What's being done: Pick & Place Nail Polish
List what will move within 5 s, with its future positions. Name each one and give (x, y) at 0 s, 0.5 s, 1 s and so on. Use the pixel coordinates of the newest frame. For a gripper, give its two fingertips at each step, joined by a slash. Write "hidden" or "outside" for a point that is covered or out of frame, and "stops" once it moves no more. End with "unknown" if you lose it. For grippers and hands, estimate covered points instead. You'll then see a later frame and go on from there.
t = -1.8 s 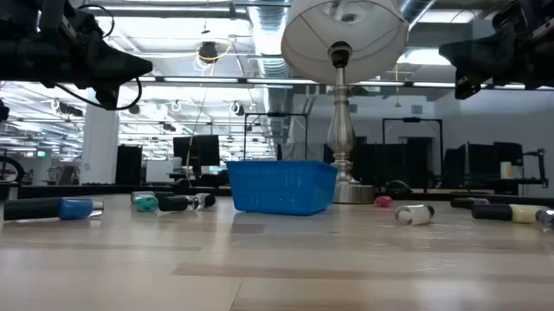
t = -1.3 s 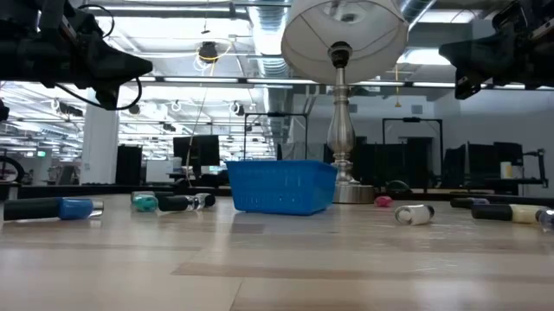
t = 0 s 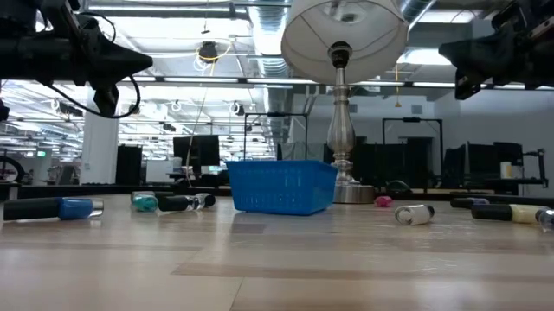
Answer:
dark purple nail polish bottle: (470, 203) (470, 203) (470, 203) (470, 203) (470, 203) (470, 203) (470, 203) (486, 204) (433, 168) (343, 126) (291, 145)
robot's left gripper: (153, 63)/(153, 62) (153, 59)/(153, 58) (153, 56)/(153, 55) (153, 54)/(153, 53) (153, 53)/(153, 52) (152, 51)/(152, 50) (152, 50)/(152, 50) (152, 50)/(152, 50) (152, 50)/(152, 50) (152, 51)/(152, 50) (156, 58)/(156, 57)
robot's right gripper: (440, 50)/(440, 50) (444, 21)/(444, 21) (412, 51)/(412, 52) (439, 110)/(434, 112) (462, 165)/(450, 163) (471, 196)/(453, 192) (475, 212)/(457, 207) (472, 212)/(468, 211) (429, 183)/(426, 182) (320, 97)/(320, 98) (272, 140)/(272, 140)

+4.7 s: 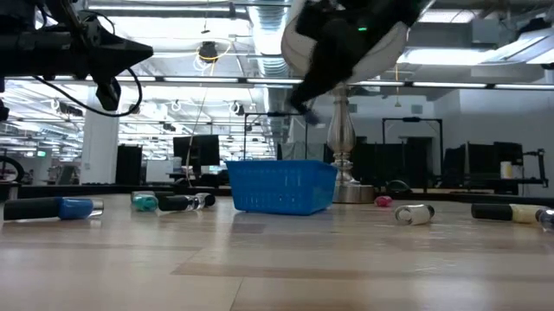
dark purple nail polish bottle: (305, 112) (282, 167) (287, 184) (289, 202) stops
pink nail polish bottle: (383, 201) (383, 201) (383, 201) (383, 201) (383, 201) (383, 201) (387, 201) (396, 201) (376, 182) (325, 137) (288, 147)
robot's right gripper: (288, 106)/(288, 107) (272, 160)/(272, 160) (273, 176)/(274, 176) (319, 115)/(320, 121) (384, 153)/(399, 157) (372, 187)/(402, 193) (372, 204)/(401, 209) (387, 208)/(396, 209) (366, 193)/(370, 193) (307, 124)/(310, 125) (266, 149)/(268, 150)

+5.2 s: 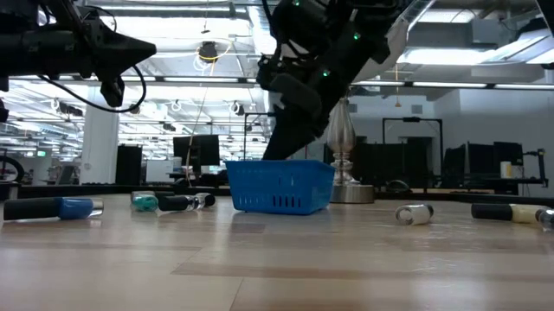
pink nail polish bottle: (278, 168) (286, 201) stops
pale yellow nail polish bottle: (510, 213) (510, 213) (510, 213) (510, 213) (513, 213) (521, 213) (528, 213) (531, 213) (530, 213) (477, 184) (388, 136)
lavender nail polish bottle with black cap: (546, 219) (546, 219) (546, 219) (546, 219) (543, 220) (535, 220) (528, 220) stops
robot's left gripper: (157, 51)/(156, 50) (156, 48)/(156, 48) (153, 43)/(153, 42) (152, 39)/(151, 38) stops
robot's right gripper: (266, 165)/(267, 165) (266, 155)/(271, 158) (369, 108)/(371, 119) (478, 156)/(465, 161) (491, 219)/(476, 217) (489, 225)/(482, 224) (468, 201)/(468, 201) (491, 196)/(512, 196) (522, 223)/(547, 223) (529, 223)/(535, 223) (393, 155)/(398, 157)

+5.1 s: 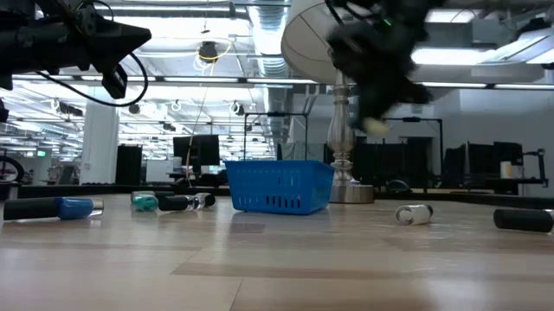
pale yellow nail polish bottle: (370, 126) (299, 123) (275, 144) (276, 160) (283, 176) (283, 184) (279, 191) (275, 197) (273, 201) stops
robot's right gripper: (359, 128)/(363, 131) (277, 119)/(280, 122) (264, 145)/(267, 147) (267, 159)/(270, 161) (273, 176)/(276, 178) (269, 165)/(279, 171) (373, 101)/(380, 110) (530, 141)/(518, 146) outside outside outside

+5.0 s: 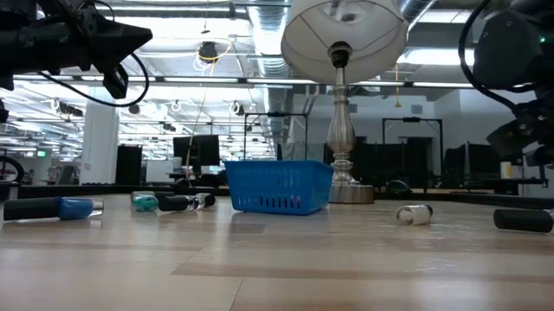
pale grey nail polish bottle: hidden (549, 210) (548, 210) (547, 211) (548, 212) (545, 208) (470, 163) (333, 114) (280, 138) (277, 166) (272, 185)
robot's right gripper: outside outside outside (550, 197)/outside (549, 221)/outside outside (460, 171)/(465, 173) (317, 103)/(320, 106) (266, 144)/(269, 147) (269, 172)/(273, 174) (265, 173)/(273, 178)

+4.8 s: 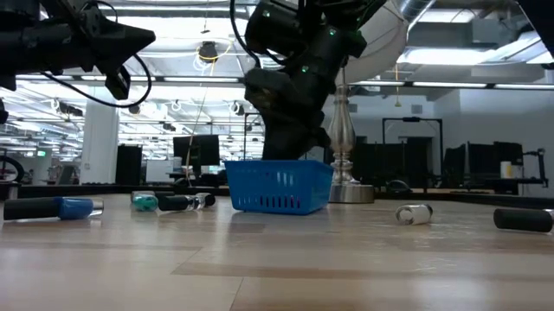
pale grey nail polish bottle: (280, 175) (259, 201) stops
white nail polish bottle: (415, 214) (415, 214) (415, 214) (415, 214) (414, 214) (413, 214) (411, 214) (403, 209) (308, 114) (304, 170) hidden
robot's left gripper: (156, 37)/(155, 37) (146, 1)/outside outside outside outside outside outside outside outside outside outside
robot's right gripper: (265, 173)/(271, 176) (261, 130)/(274, 143) (345, 122)/(358, 130) (421, 161)/(406, 166) (440, 191)/(410, 192) (440, 213)/(411, 211) (433, 223)/(416, 221) (433, 213)/(427, 213) (325, 122)/(325, 124) (315, 171)/(315, 171) (307, 168)/(308, 169)

